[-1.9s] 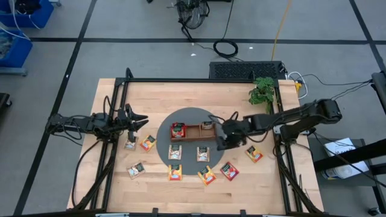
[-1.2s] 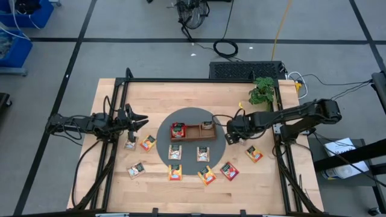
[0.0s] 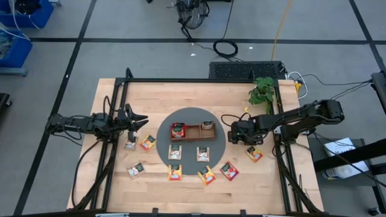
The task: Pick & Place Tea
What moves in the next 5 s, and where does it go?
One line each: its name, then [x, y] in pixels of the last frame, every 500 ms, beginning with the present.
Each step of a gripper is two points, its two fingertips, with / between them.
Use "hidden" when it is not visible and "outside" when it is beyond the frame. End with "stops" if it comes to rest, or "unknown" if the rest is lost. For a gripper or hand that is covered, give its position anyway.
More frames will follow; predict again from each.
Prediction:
grey tea packet: [241, 139] [241, 138] [240, 138] [240, 136] [239, 131] [238, 125] [230, 121] [215, 121] [212, 122] [209, 124] [208, 125]
robot's right gripper: [236, 142]/[246, 143] [237, 138]/[247, 138] [238, 137]/[249, 137] [242, 139]/[252, 139] [245, 139]/[250, 138] [244, 135]/[244, 135] [223, 122]/[224, 122] [210, 125]/[210, 125] [206, 127]/[207, 126] stops

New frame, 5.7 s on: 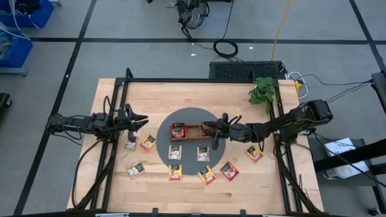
robot's right gripper: [202, 129]/[204, 124] [205, 134]/[205, 133] [207, 138]/[207, 138] [203, 135]/[203, 135] [204, 127]/[204, 127] [203, 133]/[203, 133] [204, 132]/[204, 132] [204, 130]/[204, 130] [202, 131]/[202, 131] [201, 152]/[202, 147] [199, 158]/[202, 150]

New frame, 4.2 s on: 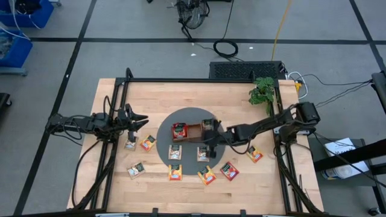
yellow tea packet: [175, 172] [175, 172] [175, 172] [175, 172] [173, 173] [166, 174] [168, 174] stops
robot's right gripper: [200, 138]/[200, 137] [200, 158]/[204, 150] [210, 148]/[214, 143] [200, 154]/[204, 150] [197, 162]/[202, 156] [200, 165]/[204, 160] [204, 162]/[205, 161] [202, 158]/[202, 158] [201, 159]/[201, 159] [188, 173]/[188, 173] [190, 170]/[192, 163]

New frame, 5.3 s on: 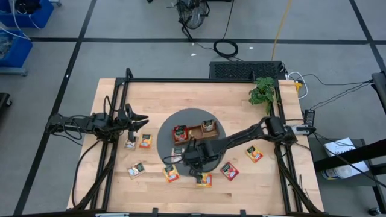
robot's right gripper: [196, 167]/[199, 158] [198, 164]/[201, 156] [208, 163]/[212, 156] [210, 162]/[210, 161] [205, 153]/[205, 153] [208, 128]/[208, 128] [208, 126]/[208, 126] [210, 125]/[211, 123] [205, 127]/[210, 122] [211, 122]/[216, 117] [220, 119]/[220, 119]

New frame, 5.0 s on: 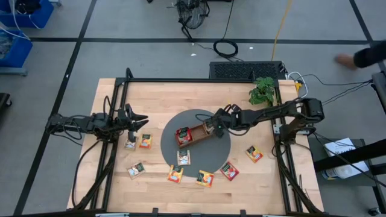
grey tea packet: [209, 126] [206, 131] [204, 137] stops
grey tea packet: [209, 127] [207, 132] [204, 138] stops
wooden tea organizer: [197, 134] [194, 138] [191, 142] stops
red tea packet: [184, 136] [180, 138] [176, 140] stops
robot's left gripper: [149, 117]/[150, 120] [149, 117]/[150, 120] [149, 117]/[150, 120] [149, 117]/[150, 121] [149, 117]/[150, 121] [149, 117]/[150, 121] [149, 117]/[150, 121] [149, 116]/[149, 120] [149, 118]/[149, 121] [159, 137]/[158, 140] [184, 156]/[184, 165]
robot's right gripper: [220, 119]/[220, 119] [215, 127]/[215, 127] [214, 138]/[214, 138] [215, 147]/[215, 147] [219, 152]/[219, 152] [216, 154]/[216, 154] [216, 155]/[216, 155] [235, 139]/[235, 139] [238, 134]/[238, 134] stops

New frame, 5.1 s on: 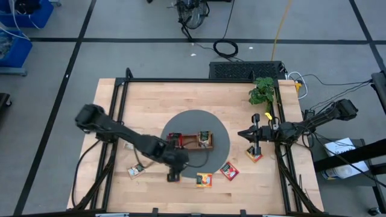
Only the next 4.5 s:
grey tea packet: hidden hidden hidden hidden hidden hidden [193, 148] [202, 139] [204, 134] [203, 133]
robot's left gripper: [183, 158]/[183, 169] [181, 158]/[191, 165] [176, 159]/[188, 162] [174, 160]/[186, 162] [176, 161]/[184, 164] [180, 162]/[181, 162] [192, 159]/[192, 160] [204, 136]/[204, 138] [202, 126]/[203, 126] [203, 126]/[203, 127]
robot's right gripper: [238, 133]/[238, 133] [238, 132]/[238, 132] [239, 131]/[239, 131] [240, 131]/[240, 131] [240, 131]/[240, 131] [240, 131]/[240, 131] [239, 131]/[239, 131] [243, 139]/[243, 139] [219, 131]/[220, 125] [207, 135]/[207, 128]

